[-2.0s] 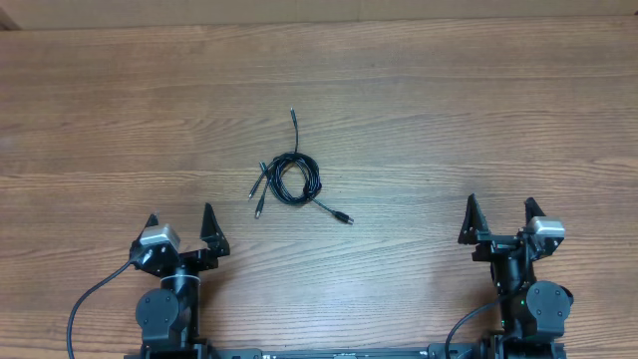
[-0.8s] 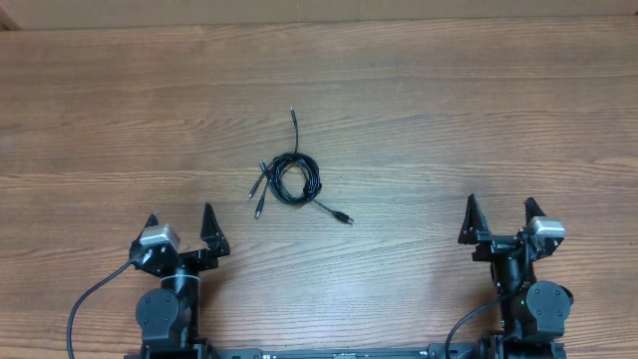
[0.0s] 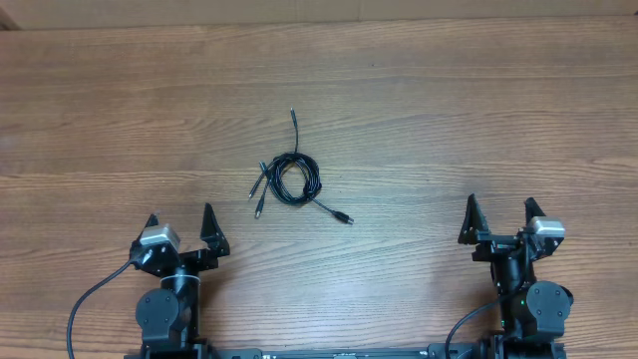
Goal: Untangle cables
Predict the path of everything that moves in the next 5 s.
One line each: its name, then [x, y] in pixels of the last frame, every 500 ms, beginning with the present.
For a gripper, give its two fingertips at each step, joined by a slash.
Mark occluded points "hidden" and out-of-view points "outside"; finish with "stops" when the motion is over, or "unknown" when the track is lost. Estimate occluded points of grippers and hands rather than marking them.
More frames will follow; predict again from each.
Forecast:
robot's right gripper: [473, 199]/[526, 200] [473, 199]/[526, 200] [473, 199]/[526, 200] [473, 199]/[526, 200] [473, 198]/[526, 200] [473, 199]/[526, 200] [473, 199]/[526, 200] [473, 199]/[526, 200] [476, 198]/[529, 201] [551, 189]/[622, 198] [587, 152]/outside

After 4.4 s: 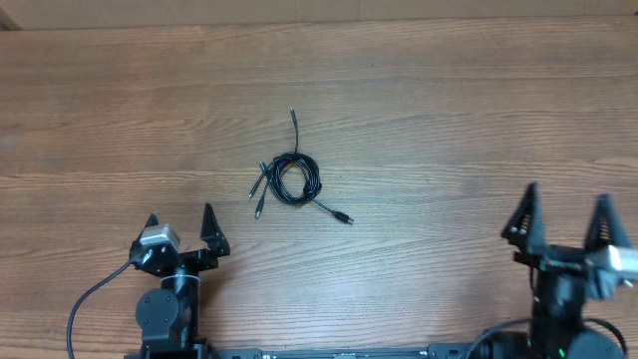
robot's left gripper: [158, 217]/[208, 206] [158, 217]/[208, 206] [158, 217]/[208, 206] [158, 217]/[208, 206] [148, 215]/[199, 202] [135, 211]/[193, 200] [180, 185]/[232, 172] [225, 190]/[262, 173] [260, 176]/[279, 170] [275, 183]/[278, 182] [275, 183]/[276, 183]
robot's right gripper: [533, 186]/[599, 195] [585, 165]/outside [545, 119]/[620, 124] [499, 73]/[559, 79] [478, 111]/[478, 111] [463, 114]/[489, 119] [454, 129]/[478, 134] [449, 133]/[478, 140] [439, 131]/[466, 142] [396, 144]/[419, 152] [335, 174]/[354, 180]

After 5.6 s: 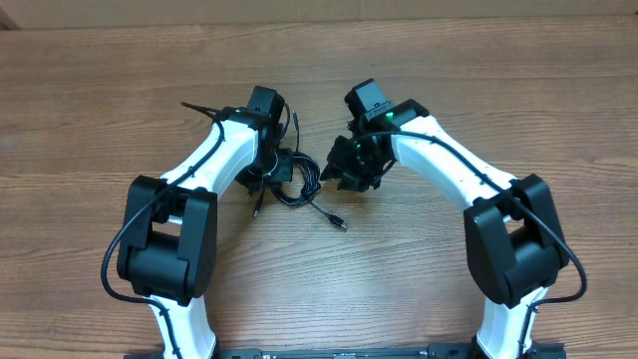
robot's left gripper: [274, 183]/[276, 183] [267, 178]/[278, 178] [270, 180]/[281, 180] [269, 182]/[281, 182] [277, 184]/[288, 184] [277, 184]/[289, 184] [277, 184]/[289, 184] [283, 181]/[284, 181] [279, 180]/[280, 180] [279, 143]/[295, 143] [307, 184]/[307, 184]
robot's right gripper: [323, 180]/[336, 186] [310, 186]/[319, 190] [303, 195]/[308, 197] [329, 177]/[329, 177] [326, 174]/[337, 181] [307, 175]/[319, 182] [310, 182]/[319, 188] [325, 176]/[325, 176] [340, 158]/[340, 158] [329, 174]/[335, 177] [328, 184]/[336, 187]

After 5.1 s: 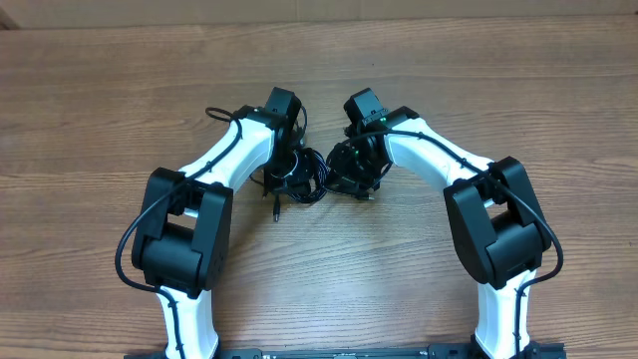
coiled black cable bundle: [304, 177] [305, 177] [305, 177] [306, 176] [308, 177] [311, 176] [314, 176] [317, 177] stops
robot's left gripper: [308, 189]/[308, 189] [314, 170]/[315, 170] [313, 176]/[322, 172] [321, 177]/[321, 177] [320, 177]/[321, 177] [326, 174]/[326, 174] [328, 175]/[329, 175] [331, 175]/[332, 174] [333, 179]/[335, 178] [335, 180]/[336, 180] [340, 171]/[340, 171]
robot's right gripper: [329, 185]/[337, 188] [332, 188]/[340, 192] [333, 188]/[342, 191] [336, 190]/[344, 193] [344, 170]/[353, 178] [328, 178]/[339, 188] [334, 180]/[341, 185] [344, 187]/[344, 187] stops

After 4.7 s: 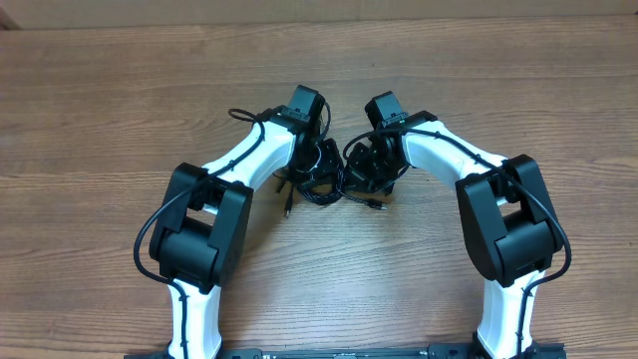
robot's left gripper: [337, 179]/[337, 179] [339, 160]/[339, 160] [339, 192]/[346, 188] [324, 163]/[331, 160] [334, 180]/[341, 178] [334, 180]/[339, 179] [334, 179]/[340, 178] [343, 178]/[344, 178] [352, 170]/[352, 170] [335, 180]/[340, 178] [336, 181]/[342, 179]

